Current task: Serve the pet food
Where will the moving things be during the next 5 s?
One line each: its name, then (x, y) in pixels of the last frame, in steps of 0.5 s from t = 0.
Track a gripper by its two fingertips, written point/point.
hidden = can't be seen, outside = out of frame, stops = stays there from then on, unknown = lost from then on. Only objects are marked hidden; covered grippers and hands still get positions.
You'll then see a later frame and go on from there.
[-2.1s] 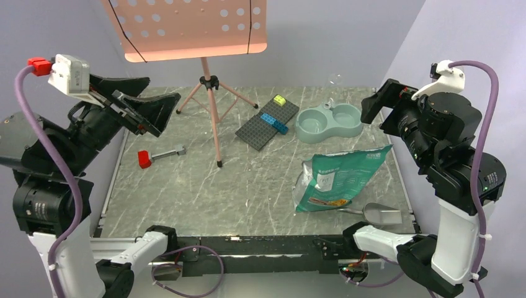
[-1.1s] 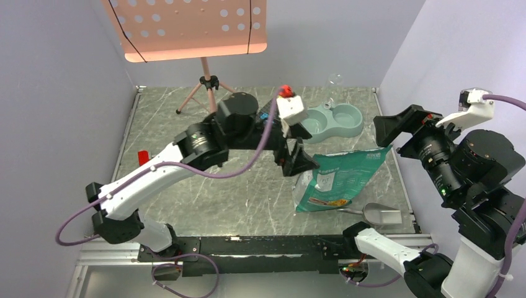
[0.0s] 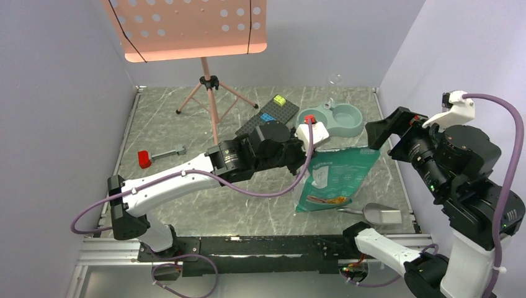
green pet food bag: (333, 179) (289, 162) (242, 165) stops
robot's left gripper: (314, 154)/(314, 154) (262, 149)/(262, 149) (222, 156)/(222, 156) (229, 158)/(229, 158) (229, 158)/(232, 160) (210, 133)/(228, 140) (230, 134)/(248, 140) (230, 134)/(242, 137) (226, 131)/(236, 132) (238, 137)/(246, 138) (233, 136)/(242, 138)
robot's right gripper: (368, 122)/(398, 130) (342, 123)/(371, 131) (291, 130)/(313, 139) (251, 125)/(264, 132) (239, 131)/(240, 131) (243, 135)/(245, 136) (246, 134)/(247, 135) (241, 130)/(247, 132) (243, 131)/(243, 131) stops

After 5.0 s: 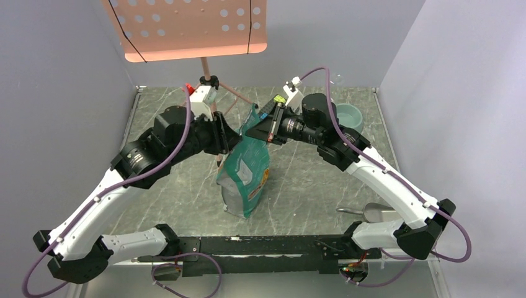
robot's left gripper: (232, 136)/(241, 137) (233, 135)/(238, 136) (235, 136)/(237, 136) (230, 136)/(240, 138) (232, 131)/(237, 132) (237, 128)/(238, 128) (243, 133)/(243, 133) (240, 127)/(240, 127) stops
robot's right gripper: (246, 132)/(246, 132) (245, 132)/(248, 133) (241, 129)/(245, 131) (240, 129)/(240, 129) (240, 130)/(240, 130) (244, 129)/(244, 129) (246, 133)/(246, 133) (253, 133)/(253, 133) (253, 130)/(264, 133) (239, 120)/(249, 124) (242, 127)/(242, 127)

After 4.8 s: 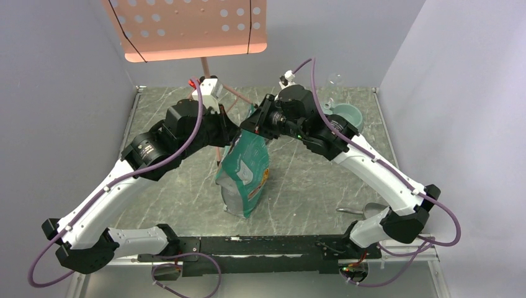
robot's left gripper: (239, 129)/(239, 129) (236, 130)/(236, 130) (229, 132)/(229, 132) (232, 132)/(243, 133) (241, 135)/(250, 136) (250, 135)/(250, 135) (251, 132)/(251, 132) (251, 129)/(251, 129) (241, 124)/(241, 124) (245, 127)/(245, 127) (247, 128)/(247, 128)
robot's right gripper: (242, 125)/(244, 126) (242, 128)/(242, 128) (255, 139)/(255, 139) (258, 135)/(258, 135) (254, 134)/(254, 134) (254, 136)/(254, 136) (251, 135)/(256, 136) (255, 133)/(255, 133) (277, 144)/(277, 144) (258, 131)/(276, 134) (262, 137)/(264, 138)

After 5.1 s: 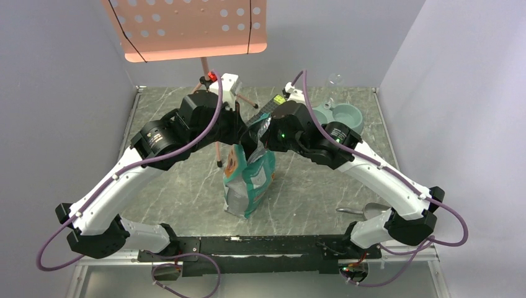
green pet food bag: (249, 168) (248, 168) (249, 168) (245, 169) (226, 175) (208, 180) (192, 185) stops
robot's left gripper: (247, 128)/(247, 128) (242, 132)/(249, 134) (232, 132)/(249, 139) (239, 133)/(239, 133) (207, 143)/(207, 143) (163, 141)/(163, 141) (214, 154)/(214, 154) (213, 155)/(213, 155) (199, 150)/(205, 152) (204, 151)/(209, 152) (204, 150)/(204, 150)
robot's right gripper: (262, 139)/(262, 139) (263, 139)/(263, 139) (268, 140)/(268, 140) (267, 140)/(267, 140) (236, 154)/(236, 154) (194, 153)/(194, 153) (249, 168)/(253, 168) (230, 164)/(249, 161) (226, 160)/(226, 160) (224, 160)/(224, 160) (255, 138)/(281, 140)

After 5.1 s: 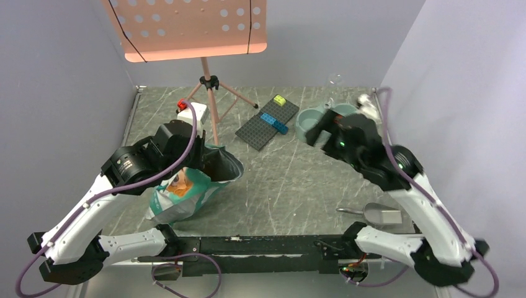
green pet food bag: (193, 184) (194, 185) (195, 186) (195, 186) (195, 185) (195, 185) (196, 186) (199, 186) (204, 186) stops
metal scoop: (376, 214) (376, 214) (349, 201) (296, 179) (265, 177) (258, 177) (260, 175) (273, 169) (297, 159) (276, 169) (265, 170)
robot's left gripper: (203, 150)/(203, 150) (206, 152)/(206, 152) (208, 154)/(208, 154) (208, 154)/(208, 154) (208, 151)/(208, 151) (208, 152)/(208, 152) (211, 153)/(211, 153) (219, 154)/(219, 154) (232, 155)/(232, 155) stops
robot's right gripper: (305, 134)/(329, 145) (348, 184)/(361, 206) (341, 207)/(343, 211) (277, 206)/(280, 205) (269, 203)/(278, 198) (264, 200)/(274, 196) (265, 198)/(267, 198) (276, 177)/(280, 177) (313, 184)/(317, 183) (300, 191)/(304, 188) (284, 189)/(288, 187)

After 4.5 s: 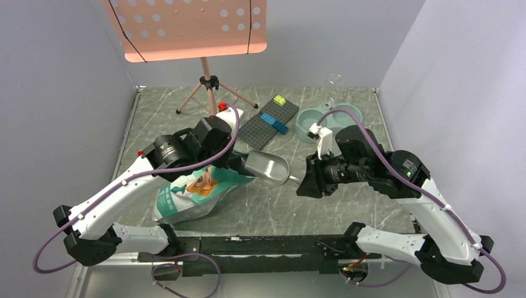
green pet food bag: (203, 186) (203, 187) (204, 188) (203, 189) (192, 189) (187, 189) (189, 189) stops
metal scoop: (274, 169) (265, 170) (256, 172) (232, 175) (214, 176) (208, 174) (210, 176) (211, 178) (213, 176) (223, 174) (230, 172)
robot's left gripper: (229, 154)/(229, 154) (230, 157)/(230, 157) (236, 162)/(236, 162) (237, 163)/(237, 163) (225, 162)/(225, 162) (211, 160)/(211, 160) (219, 164)/(219, 164) (221, 165)/(221, 165) (222, 165)/(222, 165) (218, 163)/(218, 163) (216, 161)/(216, 161)
robot's right gripper: (298, 192)/(301, 189) (279, 186)/(282, 184) (273, 179)/(277, 177) (248, 186)/(252, 184) (230, 183)/(233, 180) (227, 180)/(230, 177) (235, 176)/(238, 176) (235, 176)/(238, 177) (238, 178)/(240, 178) (242, 172)/(244, 173) (252, 171)/(253, 172)

